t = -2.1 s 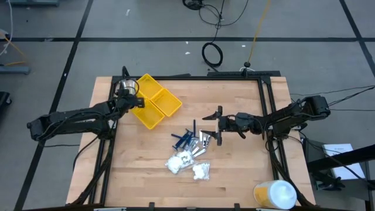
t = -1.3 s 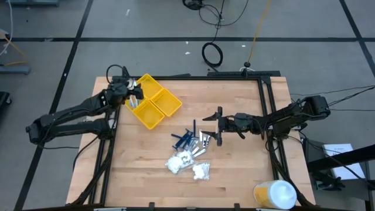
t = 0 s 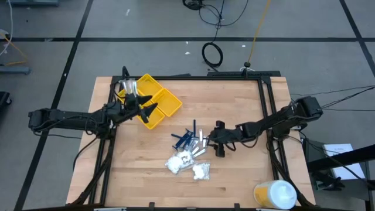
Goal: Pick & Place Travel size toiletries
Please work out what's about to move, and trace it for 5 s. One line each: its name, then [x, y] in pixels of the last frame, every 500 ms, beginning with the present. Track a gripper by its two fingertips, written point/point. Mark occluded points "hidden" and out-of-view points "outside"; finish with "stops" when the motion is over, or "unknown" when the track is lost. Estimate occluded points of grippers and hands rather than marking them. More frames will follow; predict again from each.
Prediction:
small white toothpaste tube: [207, 141] [207, 142] [204, 142] [202, 136] [199, 131] [197, 127] [199, 123] [201, 120] [199, 120] [198, 117] [192, 103]
robot's left gripper: [153, 96]/[158, 103] [153, 96]/[158, 103] [153, 96]/[158, 103] [152, 95]/[157, 102] [158, 99]/[162, 107] [183, 110]/[185, 122] [198, 116]/[200, 129] [198, 116]/[200, 128] [202, 114]/[203, 127] [202, 118]/[203, 119] [196, 105]/[196, 105]
robot's right gripper: [207, 144]/[207, 136] [209, 144]/[207, 138] [216, 147]/[214, 142] [214, 145]/[214, 144] [205, 131]/[205, 130] [199, 128]/[199, 127] [199, 129]/[199, 128] [203, 121]/[203, 120] [201, 122]/[201, 120] [201, 122]/[201, 120] [201, 124]/[204, 114]

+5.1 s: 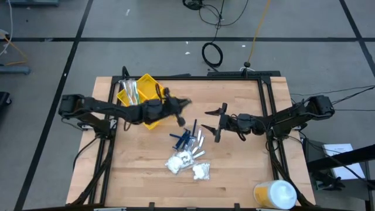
small white toothpaste tube: [191, 101] hidden hidden hidden hidden [145, 89] stops
small white toothpaste tube: [199, 155] [199, 155] [199, 155] [199, 155] [199, 155] [199, 155] [199, 155] [199, 152] [197, 136] [191, 119] [190, 116]
robot's left gripper: [190, 99]/[190, 99] [157, 81]/[157, 81] [146, 85]/[148, 85] [144, 84]/[150, 85] [165, 89]/[169, 93] [168, 94]/[171, 98] [169, 96]/[172, 101] [169, 96]/[172, 101] [169, 97]/[172, 101] [175, 107]/[176, 114] [187, 110]/[188, 120]
robot's right gripper: [201, 125]/[204, 113] [201, 125]/[204, 113] [201, 125]/[204, 113] [201, 125]/[204, 113] [205, 141]/[205, 130] [203, 158]/[201, 149] [203, 157]/[202, 152] [202, 154]/[202, 152] [202, 136]/[202, 134] [194, 118]/[195, 116] [193, 118]/[194, 117]

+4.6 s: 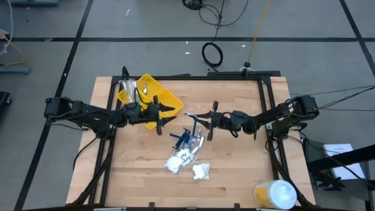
small white toothpaste tube: [190, 115] [189, 116] [189, 119] [189, 120] [189, 120] hidden hidden hidden hidden hidden [154, 93]
robot's left gripper: [176, 109]/[177, 116] [190, 111]/[192, 121] [195, 114]/[195, 125] [195, 117]/[195, 122] [195, 119]/[195, 121] [180, 96]/[180, 98] [158, 85]/[159, 86] [147, 88]/[149, 89] [145, 87]/[151, 89] [154, 89]/[160, 92] [156, 91]/[162, 95]
robot's right gripper: [194, 118]/[194, 116] [193, 119]/[194, 117] [193, 120]/[193, 118] [193, 122]/[193, 120] [193, 127]/[193, 119] [200, 125]/[203, 114] [202, 124]/[205, 114] [202, 124]/[205, 114] [202, 124]/[205, 114] [204, 142]/[204, 132] [203, 145]/[202, 136]

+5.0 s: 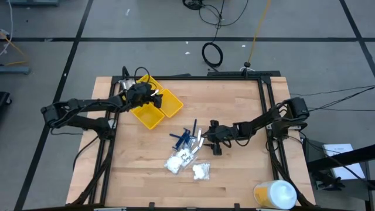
small white toothpaste tube: [202, 142] [204, 154] [204, 156] [204, 157] [204, 157] [202, 153] [202, 144] [203, 141] [204, 141] [203, 139] [195, 119]
robot's left gripper: [156, 91]/[162, 95] [156, 91]/[163, 95] [156, 92]/[163, 95] [156, 91]/[163, 95] [156, 92]/[163, 95] [156, 92]/[163, 95] [156, 92]/[163, 96] [156, 92]/[163, 96] [156, 92]/[163, 96] [157, 92]/[163, 95] [176, 102]/[177, 110]
robot's right gripper: [203, 145]/[202, 136] [207, 156]/[205, 149] [206, 156]/[204, 149] [203, 156]/[200, 149] [203, 146]/[202, 139] [202, 155]/[200, 149] [204, 144]/[204, 138] [209, 143]/[209, 138] [212, 143]/[211, 138] [207, 140]/[207, 138] [196, 120]/[196, 119]

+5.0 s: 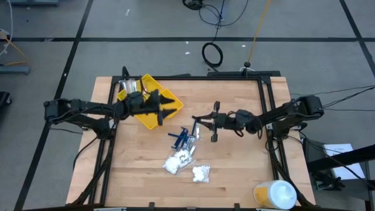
small white toothpaste tube: [195, 119] [194, 122] [195, 124] [194, 123] [190, 117] [172, 107] [154, 96] [148, 92] stops
robot's left gripper: [176, 102]/[177, 110] [189, 121]/[187, 132] [198, 118]/[198, 129] [198, 122]/[197, 126] [196, 114]/[196, 116] [171, 93]/[172, 94] [147, 88]/[148, 88] [145, 87]/[147, 87] [143, 86]/[149, 87] stops
robot's right gripper: [196, 120]/[196, 119] [195, 123]/[195, 122] [195, 126]/[195, 124] [195, 126]/[195, 124] [195, 125]/[197, 116] [197, 125]/[198, 115] [196, 124]/[198, 114] [196, 123]/[198, 114] [196, 125]/[198, 116] [197, 133]/[198, 124] [195, 135]/[198, 127]

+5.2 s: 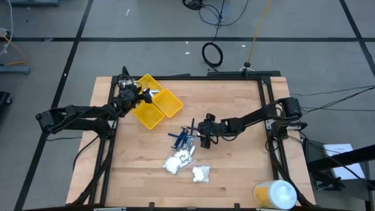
small white toothpaste tube: [197, 133] [201, 134] [203, 134] [203, 133] [201, 134] [197, 131] [194, 125] stops
robot's left gripper: [142, 87]/[150, 89] [142, 88]/[150, 89] [142, 88]/[150, 89] [143, 88]/[150, 90] [143, 88]/[150, 90] [149, 88]/[155, 91] [166, 106]/[167, 115] [175, 110]/[176, 121] [196, 117]/[195, 128] stops
robot's right gripper: [198, 135]/[200, 127] [202, 142]/[202, 133] [206, 139]/[208, 131] [208, 139]/[210, 132] [209, 137]/[209, 136] [205, 125]/[205, 125] [194, 126]/[194, 125] stops

